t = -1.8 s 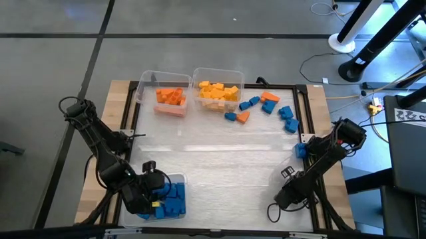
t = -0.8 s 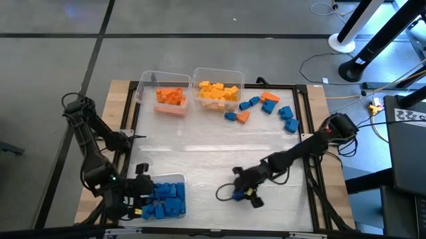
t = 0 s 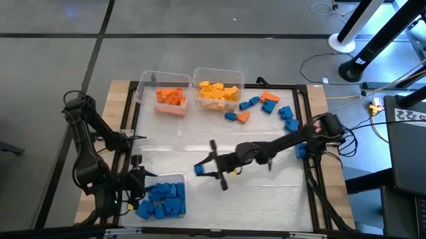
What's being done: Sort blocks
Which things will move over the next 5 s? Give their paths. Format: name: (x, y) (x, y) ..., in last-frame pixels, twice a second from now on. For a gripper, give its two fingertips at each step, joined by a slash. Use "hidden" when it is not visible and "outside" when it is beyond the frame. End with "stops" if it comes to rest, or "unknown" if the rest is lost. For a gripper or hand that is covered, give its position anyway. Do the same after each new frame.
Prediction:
small blue block: (199, 170) (176, 185) stops
robot's left gripper: (157, 177)/(157, 186) (159, 174)/(158, 184) (163, 169)/(164, 178) (171, 155)/(173, 164) (184, 145)/(187, 153) (189, 143)/(191, 151) stops
robot's right gripper: (197, 175)/(195, 167) (172, 191)/(168, 181) (174, 188)/(169, 176) (213, 156)/(209, 146) (250, 136)/(246, 126) (257, 125)/(253, 117) (251, 124)/(247, 117) (249, 122)/(247, 116) (247, 121)/(245, 116) (246, 122)/(243, 117) (243, 120)/(241, 115)

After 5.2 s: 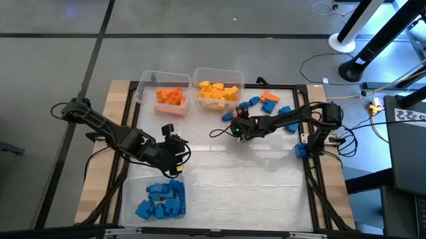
orange block: (238, 114) (235, 112) (228, 119) (222, 126) (205, 117) (186, 103) (169, 92) (168, 91) (170, 96) (171, 99) (171, 102)
narrow blue block: (227, 117) (224, 116) (221, 117) (218, 119) stops
robot's left gripper: (189, 142)/(191, 151) (189, 142)/(191, 151) (189, 142)/(191, 151) (189, 142)/(191, 151) (184, 140)/(186, 148) (171, 144)/(173, 152) (167, 147)/(170, 155) (167, 148)/(170, 155) (168, 149)/(171, 156) (168, 148)/(171, 155) (173, 153)/(175, 161)
robot's right gripper: (241, 120)/(239, 115) (237, 119)/(237, 117) (233, 120)/(233, 120) (223, 127)/(223, 127) (210, 125)/(210, 125) (190, 104)/(190, 104) (173, 87)/(173, 87) (175, 87)/(175, 87) (177, 89)/(178, 84) (179, 92)/(180, 85) (226, 110)/(224, 103)

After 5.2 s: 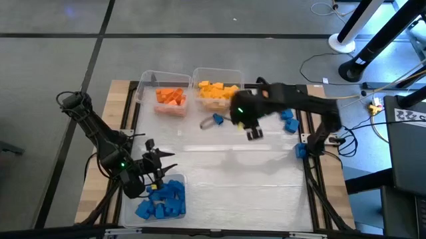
robot's right gripper: (240, 122)/(238, 115) (239, 122)/(240, 114) (216, 133)/(217, 126) (220, 136)/(222, 130) (228, 139)/(230, 134) (228, 141)/(231, 136) (220, 131)/(223, 127) (215, 128)/(218, 123) stops

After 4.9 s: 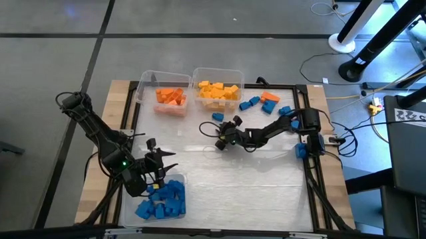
narrow blue block: (218, 117) (218, 117) (218, 117) (218, 117) (216, 117) (212, 118) (197, 134) (184, 164) (176, 181) (173, 185) (171, 190)
robot's left gripper: (176, 154)/(178, 163) (176, 154)/(178, 163) (176, 154)/(178, 163) (176, 154)/(178, 163) (176, 154)/(178, 163) (176, 154)/(178, 163) (171, 154)/(173, 163) (168, 147)/(170, 155) stops
robot's right gripper: (216, 130)/(220, 125) (215, 126)/(219, 121) (223, 125)/(226, 120) (219, 124)/(222, 119) (215, 122)/(218, 118) (215, 119)/(216, 119) (200, 135)/(200, 135) (183, 172)/(183, 172) (181, 183)/(180, 182) (179, 191)/(179, 190) (175, 190)/(175, 189)

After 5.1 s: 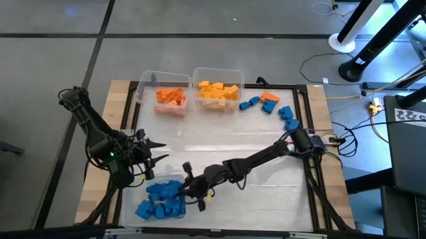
long orange block: (270, 98) (270, 98) (270, 98) (270, 98) (270, 98) (270, 98) (270, 98) (269, 98) (268, 103) (264, 122) (268, 143)
square blue block: (268, 106) (268, 106) (268, 106) (268, 106) (268, 106) (268, 106) (268, 106) (268, 106) (269, 110) (274, 127) (283, 139)
robot's left gripper: (167, 145)/(169, 154) (167, 146)/(169, 154) (173, 146)/(176, 154) (203, 153)/(203, 162) (229, 145)/(228, 153) stops
robot's right gripper: (174, 194)/(173, 193) (176, 197)/(172, 188) (201, 178)/(197, 170) (229, 159)/(228, 150) (250, 141)/(251, 133) (270, 119)/(271, 111) (272, 105)/(275, 98) (271, 91)/(273, 89) (271, 97)/(271, 97) (265, 117)/(265, 117) (264, 131)/(264, 131)

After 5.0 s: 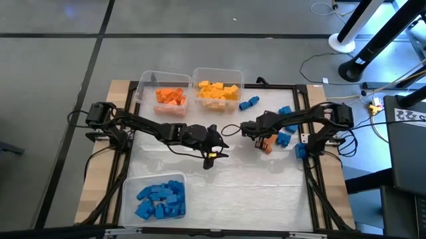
square blue block: (283, 139) (283, 139) (283, 139) (283, 139) (282, 147) (282, 155) (282, 158) (282, 158) (282, 159) (282, 160) hidden
square blue block: (292, 125) (292, 126) (292, 130) (293, 133) (293, 138) (293, 142) (294, 144) hidden hidden (292, 141) (292, 141)
robot's left gripper: (229, 148)/(228, 155) (229, 149)/(228, 156) (229, 149)/(228, 156) (229, 149)/(228, 156) (229, 149)/(228, 156) (229, 149)/(228, 156) (228, 154)/(227, 162) stops
robot's right gripper: (264, 131)/(264, 131) (277, 114)/(277, 114) (294, 116)/(295, 116) (289, 126)/(289, 126) (283, 136)/(284, 136) (276, 145)/(277, 145) (282, 135)/(282, 135) (297, 139)/(297, 139) (303, 143)/(303, 143) (304, 147)/(304, 147) (302, 154)/(303, 154)

